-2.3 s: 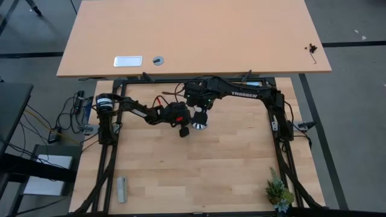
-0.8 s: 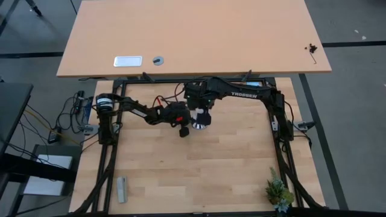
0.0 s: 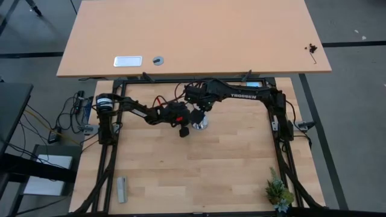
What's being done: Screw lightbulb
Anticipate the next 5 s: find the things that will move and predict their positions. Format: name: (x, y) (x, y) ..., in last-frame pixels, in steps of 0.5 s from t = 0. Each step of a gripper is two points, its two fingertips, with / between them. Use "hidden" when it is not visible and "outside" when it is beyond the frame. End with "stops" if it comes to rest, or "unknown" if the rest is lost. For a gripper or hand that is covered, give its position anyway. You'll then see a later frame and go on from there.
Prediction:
robot's right gripper: (198, 117)/(204, 109) (197, 118)/(200, 106) (201, 120)/(198, 108) (196, 117)/(201, 109) (197, 117)/(198, 104) (200, 118)/(198, 107) (198, 117)/(203, 110) (198, 118)/(196, 105) (201, 118)/(198, 108) (195, 117)/(200, 109) (199, 118)/(197, 106)

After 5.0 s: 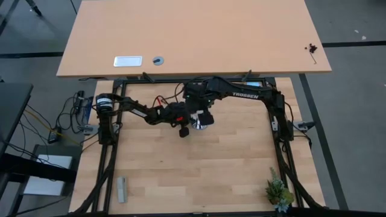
robot's right gripper: (199, 118)/(197, 106) (198, 117)/(198, 108) (195, 116)/(200, 109) (200, 115)/(198, 106) (198, 116)/(198, 108) (195, 114)/(199, 107) (198, 114)/(199, 106) (192, 118)/(192, 117) (195, 124)/(195, 123) (206, 120)/(206, 120) (215, 126)/(216, 125)

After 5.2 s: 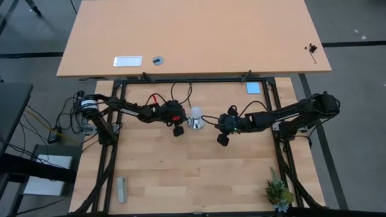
robot's right gripper: (215, 127)/(215, 126) (209, 125)/(210, 124) (206, 125)/(206, 125) (204, 127)/(204, 125) (202, 126)/(203, 124) (196, 112)/(199, 105) (194, 114)/(200, 105) (192, 115)/(198, 106) (194, 116)/(196, 107) (191, 108)/(194, 99) (192, 114)/(198, 107)

